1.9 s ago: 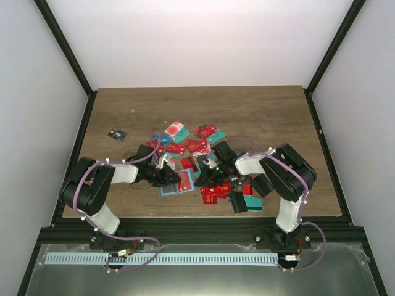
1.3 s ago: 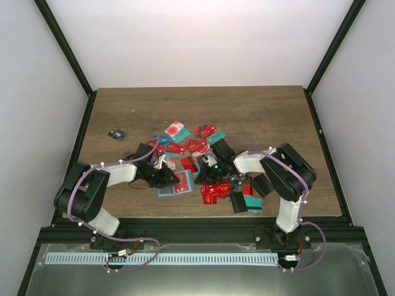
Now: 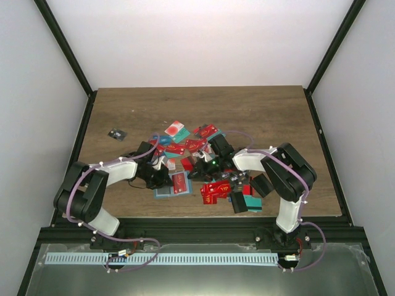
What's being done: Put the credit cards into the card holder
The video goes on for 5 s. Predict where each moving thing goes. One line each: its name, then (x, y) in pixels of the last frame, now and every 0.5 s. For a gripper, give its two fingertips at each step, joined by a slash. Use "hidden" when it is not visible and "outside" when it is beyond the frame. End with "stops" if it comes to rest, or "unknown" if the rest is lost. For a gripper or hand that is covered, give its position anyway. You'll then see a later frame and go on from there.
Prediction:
red VIP card: (179, 183) (181, 183) (181, 183) (180, 183) (179, 183) (165, 184) stops
robot's left gripper: (173, 185)/(173, 185) (175, 184)/(175, 184) (175, 184)/(175, 184) (172, 182)/(173, 182) (167, 177)/(172, 176) (154, 167)/(159, 165) (141, 150)/(148, 148) (167, 161)/(171, 160) (196, 179)/(198, 179) (204, 183)/(207, 183) (206, 186)/(208, 186)
robot's right gripper: (188, 178)/(192, 179) (184, 179)/(189, 181) (181, 182)/(186, 183) (177, 180)/(182, 182) (175, 180)/(180, 182) (154, 178)/(161, 181) (142, 166)/(150, 168) (201, 170)/(210, 173) (223, 186)/(232, 192) (227, 188)/(234, 195) (226, 188)/(233, 195)

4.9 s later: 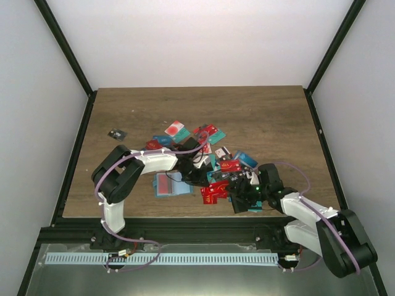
robot's left gripper: (206, 186)/(208, 186) (207, 186)/(209, 186) (208, 185)/(209, 186) (208, 185)/(210, 185) (205, 180)/(207, 180) (202, 179)/(205, 179) (201, 183)/(203, 183) (207, 177)/(209, 177) (219, 170)/(222, 170) (225, 168)/(227, 169) (225, 172)/(228, 172)
robot's right gripper: (226, 188)/(233, 195) (226, 188)/(231, 193) (226, 189)/(229, 192) (227, 191)/(228, 191) (226, 186)/(227, 186) (228, 187)/(228, 187) (226, 186)/(232, 190) (226, 185)/(233, 191) (230, 185)/(235, 193) (230, 181)/(234, 188) (229, 180)/(232, 188)

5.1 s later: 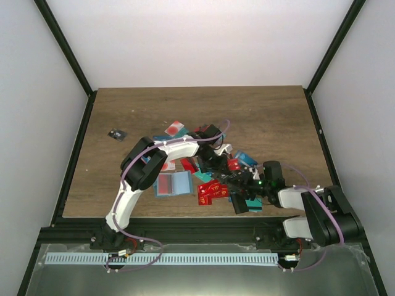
black VIP card: (223, 177) (228, 181) (232, 184) (232, 184) (231, 183) (232, 184) (231, 184) (229, 182) (224, 176) (220, 160) (218, 151)
robot's left gripper: (226, 173)/(228, 173) (225, 177)/(227, 177) (224, 184)/(226, 184) (224, 184)/(226, 184) (224, 183)/(227, 184) (221, 192)/(224, 193) (221, 193)/(224, 194) (217, 187)/(223, 188) (197, 167)/(206, 166) (195, 156)/(201, 152) (203, 149)/(206, 145)
robot's right gripper: (229, 180)/(232, 188) (229, 183)/(232, 189) (231, 190)/(236, 197) (232, 189)/(237, 196) (230, 189)/(234, 194) (232, 191)/(236, 194) (234, 192)/(235, 193) (233, 184)/(234, 185) (232, 182)/(232, 183) (229, 167)/(229, 167) (226, 158)/(226, 158)

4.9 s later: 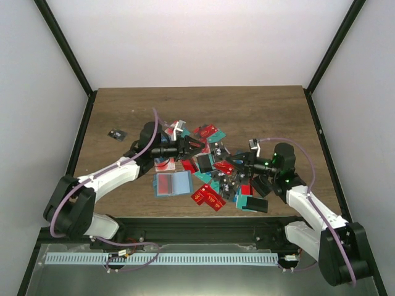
black VIP card: (218, 151) (214, 147) (210, 149) (189, 158) (162, 171) (157, 172) (159, 179) (163, 179) (167, 180) (170, 181) (172, 182)
robot's left gripper: (202, 150)/(205, 145) (208, 148)/(209, 146) (208, 147)/(208, 147) (188, 155)/(189, 155) (160, 169)/(160, 169) (154, 171)/(154, 171) (156, 179)/(157, 179) (161, 175)/(161, 175) (164, 179)/(164, 179) (167, 179)/(167, 179) (168, 181)/(168, 181)
robot's right gripper: (227, 159)/(227, 159) (222, 156)/(222, 156) (219, 152)/(220, 158) (215, 152)/(220, 158) (213, 154)/(220, 159) (214, 154)/(223, 161) (205, 164)/(215, 170) (196, 172)/(206, 177) (193, 177)/(202, 180) (192, 177)/(199, 180) (191, 177)/(198, 180)

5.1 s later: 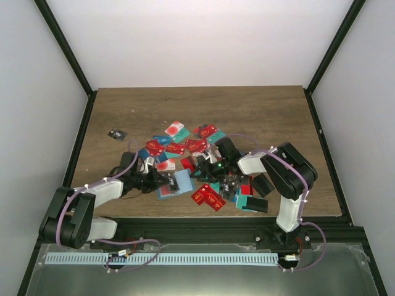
black VIP card: (172, 182) (174, 182) (175, 182) (178, 182) (181, 182) (184, 182) (185, 182) (184, 183) stops
robot's left gripper: (169, 181)/(169, 181) (170, 182)/(171, 181) (172, 182)/(172, 182) (174, 182)/(174, 181) (178, 183)/(178, 182) (181, 183)/(181, 182) (181, 183)/(182, 182) (179, 184)/(183, 181) (175, 188)/(183, 182) (171, 179)/(178, 176) (172, 184)/(174, 183)
robot's right gripper: (190, 177)/(197, 180) (190, 176)/(196, 179) (190, 177)/(195, 180) (192, 179)/(195, 180) (192, 179)/(195, 180) (193, 179)/(194, 180) (193, 178)/(195, 179) (192, 177)/(194, 178) (194, 173)/(197, 174) (195, 167)/(200, 168) (194, 170)/(199, 172)

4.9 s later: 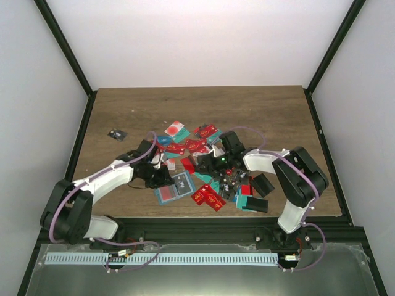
robot's left gripper: (171, 184)/(173, 183) (176, 186)/(177, 186) (179, 188)/(180, 188) stops
robot's right gripper: (195, 170)/(200, 172) (192, 174)/(197, 176) (192, 175)/(197, 177) (191, 177)/(196, 178) (190, 180)/(195, 183) (190, 177)/(195, 178) (188, 180)/(193, 181) stops

